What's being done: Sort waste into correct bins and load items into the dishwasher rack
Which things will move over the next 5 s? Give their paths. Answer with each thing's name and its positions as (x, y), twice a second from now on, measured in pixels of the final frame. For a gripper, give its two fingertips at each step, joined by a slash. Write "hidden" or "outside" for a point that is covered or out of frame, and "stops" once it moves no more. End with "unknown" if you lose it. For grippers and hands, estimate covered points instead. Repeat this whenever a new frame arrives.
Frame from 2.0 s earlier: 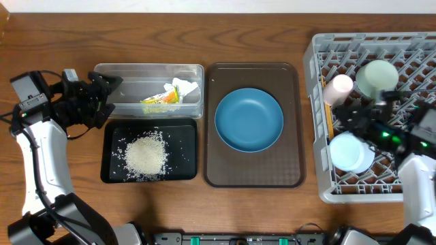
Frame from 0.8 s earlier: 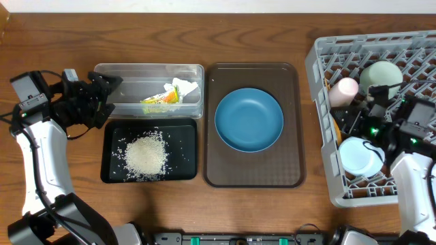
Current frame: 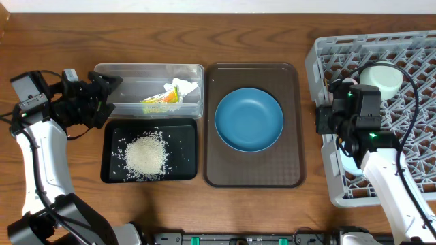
right gripper: (318, 121)/(330, 118) (318, 122)/(329, 120) (320, 122)/(329, 120) (320, 124)/(329, 121) (317, 121)/(327, 119) (315, 118)/(325, 117) (313, 113)/(327, 107) (309, 106)/(324, 90) (249, 116)/(270, 95) (233, 126)/(247, 110) (225, 137)/(237, 123)

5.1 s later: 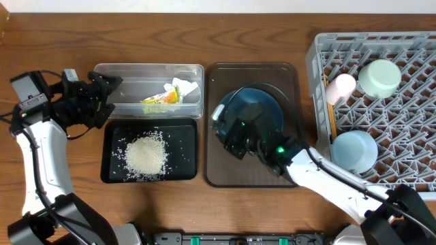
dark blue plate: (249, 120) (249, 120) (249, 120) (240, 113) (239, 111) (248, 108) (281, 101) (343, 91) (364, 99) (377, 101) (388, 104)
right gripper: (224, 140)/(236, 125) (224, 141)/(235, 128) (226, 141)/(234, 130) (226, 138)/(231, 131) (226, 137)/(230, 132) (233, 133)/(237, 127) (267, 119)/(272, 114) (337, 95)/(341, 92) (370, 93)/(373, 90) (381, 96)/(385, 93) (400, 102)/(403, 98)

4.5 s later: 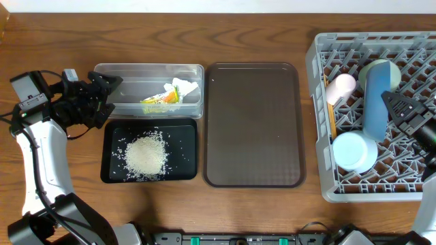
dark blue plate: (377, 101) (388, 104) (400, 107) (405, 116) (405, 135) (401, 137) stops
right gripper: (381, 96)/(385, 93) (400, 102)/(403, 98) (419, 108)/(422, 104) (433, 120)/(435, 116) outside outside (371, 102)/(377, 77) (308, 93)/(320, 72) (297, 106)/(298, 88) (298, 107)/(298, 89) (301, 111)/(301, 93)

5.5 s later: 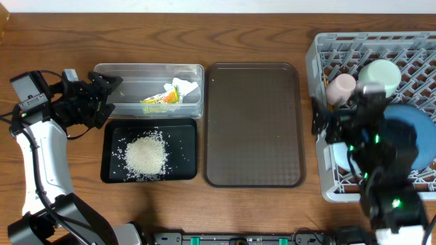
left gripper: (122, 80)/(114, 107) (122, 80)/(114, 107) (122, 80)/(114, 107) (122, 80)/(114, 107) (122, 80)/(114, 107) (122, 80)/(114, 107) (122, 80)/(114, 107) (117, 91)/(108, 120) (122, 104)/(109, 133) (130, 111)/(141, 130) (129, 122)/(158, 133)
right gripper: (314, 98)/(355, 91) (312, 127)/(354, 120) (314, 133)/(356, 127) (315, 138)/(358, 134) (318, 140)/(360, 137) (320, 139)/(362, 137) (323, 137)/(364, 138) stops

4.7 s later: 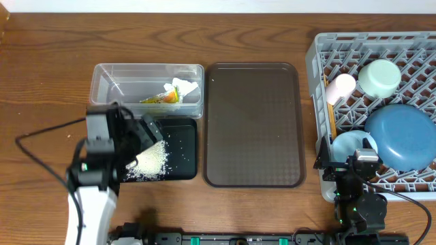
left gripper: (131, 114)/(159, 127) (127, 128)/(158, 137) (123, 142)/(156, 148) (120, 141)/(158, 144) (117, 141)/(161, 140) stops

